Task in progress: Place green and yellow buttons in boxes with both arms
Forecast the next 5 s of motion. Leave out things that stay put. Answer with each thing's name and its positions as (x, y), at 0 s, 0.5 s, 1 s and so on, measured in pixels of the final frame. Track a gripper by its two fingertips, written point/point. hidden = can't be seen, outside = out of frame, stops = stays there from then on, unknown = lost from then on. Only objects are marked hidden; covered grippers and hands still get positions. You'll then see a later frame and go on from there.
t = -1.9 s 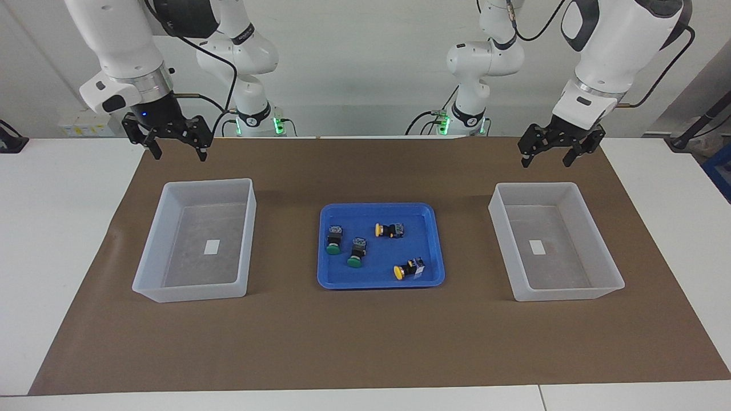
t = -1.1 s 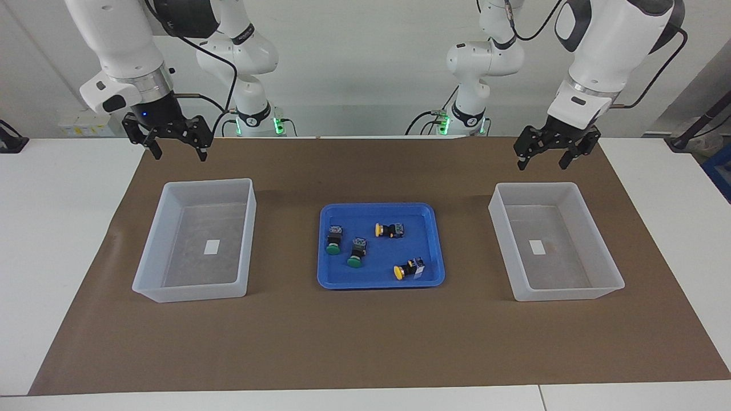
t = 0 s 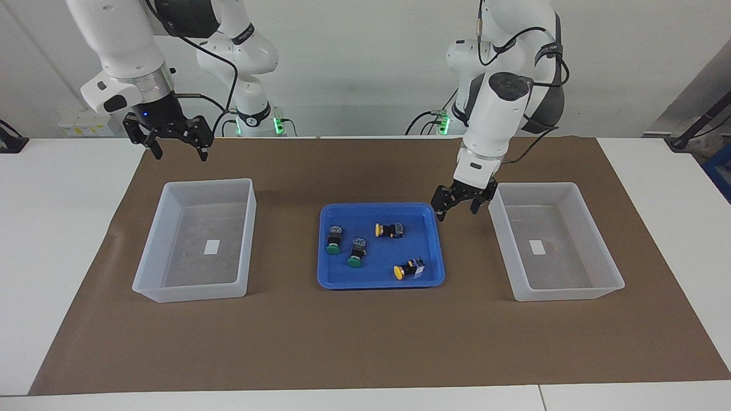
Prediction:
yellow push button: (389, 231) (389, 231) (389, 231) (389, 231) (390, 231) (393, 234) (397, 235) (413, 237) (456, 240) (512, 243) (549, 244)
robot's left gripper: (441, 220)/(472, 213) (414, 225)/(440, 214) (395, 234)/(412, 216) (392, 244)/(403, 223) (381, 244)/(392, 223) (382, 241)/(387, 231) (385, 240)/(390, 233) (395, 243)/(400, 236) (442, 243)/(447, 234) (498, 241)/(506, 234) (542, 238)/(552, 234)
robot's right gripper: (161, 156)/(203, 158) (163, 154)/(204, 156) (163, 153)/(205, 155) (163, 157)/(204, 160) (173, 171)/(214, 174) (204, 194)/(243, 200) (251, 222)/(286, 229) (295, 236)/(328, 244) (316, 245)/(348, 252) (341, 248)/(370, 253) (345, 252)/(371, 256)

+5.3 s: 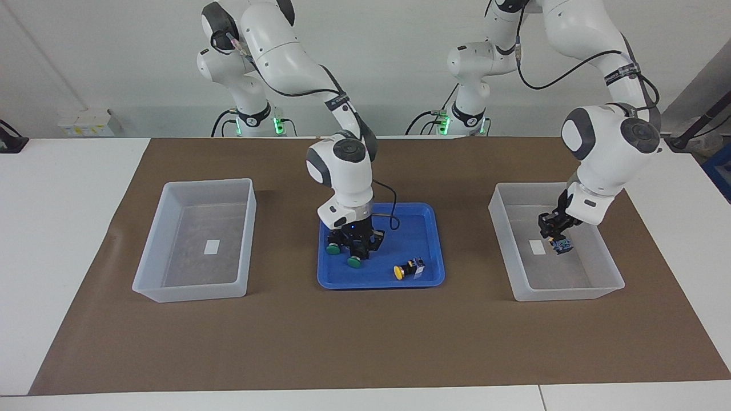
yellow push button: (557, 242) (540, 247) (535, 251) stops
green push button: (356, 252) (335, 246) (272, 228) (217, 223) (212, 235) (202, 250) stops
robot's left gripper: (545, 235)/(555, 233) (529, 241)/(539, 239) (525, 248)/(535, 247) (525, 247)/(547, 244) (536, 230)/(561, 228) (495, 228)/(517, 221) (452, 235)/(466, 220) (423, 243)/(426, 226) (411, 252)/(409, 234) (409, 262)/(406, 245) (409, 269)/(405, 252)
robot's right gripper: (352, 255)/(367, 257) (338, 250)/(351, 253) (267, 226)/(282, 230) (211, 223)/(226, 223) (209, 234)/(223, 232) (199, 253)/(213, 251) (196, 258)/(216, 255) (181, 245)/(217, 242) (184, 223)/(222, 224) (243, 226)/(279, 229) (296, 235)/(331, 239)

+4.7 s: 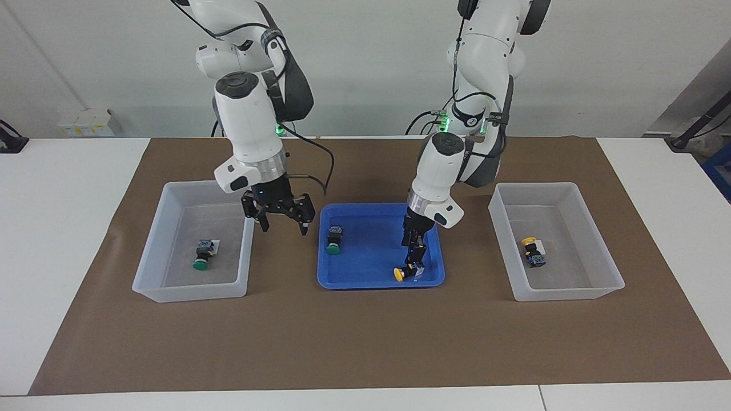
yellow push button: (409, 272) (410, 272) (411, 273) (412, 267) (414, 256) (418, 251) (422, 248) (473, 248) (534, 248) (581, 241) (580, 240)
green push button: (333, 240) (333, 240) (333, 240) (333, 240) (334, 240) (328, 239) (317, 237) (235, 230) (192, 229) (183, 239) (182, 245)
robot's left gripper: (409, 264)/(405, 247) (411, 271)/(406, 254) (415, 276)/(409, 260) (414, 277)/(408, 261) (411, 273)/(408, 266) (409, 268)/(409, 267) (418, 264)/(418, 264) (469, 264)/(469, 264) (528, 262)/(528, 262) (572, 256)/(572, 256) (571, 250)/(571, 250)
robot's right gripper: (266, 230)/(302, 233) (307, 237)/(341, 240) (326, 240)/(351, 244) (324, 238)/(349, 242) (327, 239)/(351, 243) (333, 242)/(347, 244) (312, 238)/(326, 241) (227, 227)/(243, 230) (183, 229)/(200, 229) (175, 239)/(191, 239) (174, 245)/(189, 245)

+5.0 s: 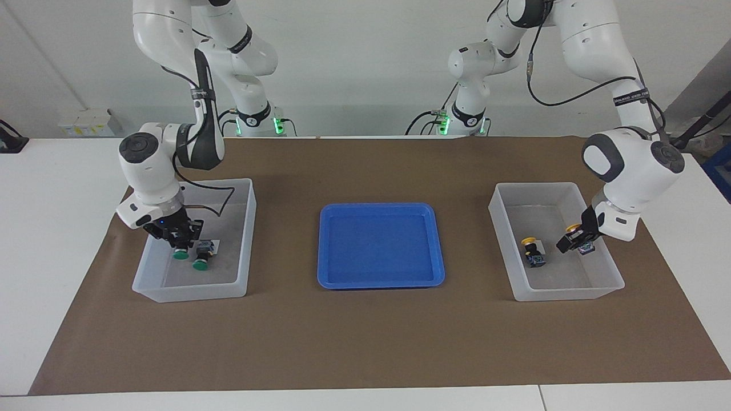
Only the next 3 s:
yellow push button: (580, 240) (574, 242) (564, 252) (557, 259) stops
robot's left gripper: (570, 250)/(570, 250) (561, 252)/(563, 251) (558, 249)/(570, 246) (569, 230)/(583, 228) (566, 198)/(580, 197) (559, 164)/(586, 164) (538, 161)/(576, 162)
robot's right gripper: (175, 245)/(190, 245) (177, 245)/(192, 246) (174, 244)/(195, 245) (168, 244)/(195, 245) (162, 228)/(199, 230) (154, 192)/(194, 194) (153, 162)/(194, 164)

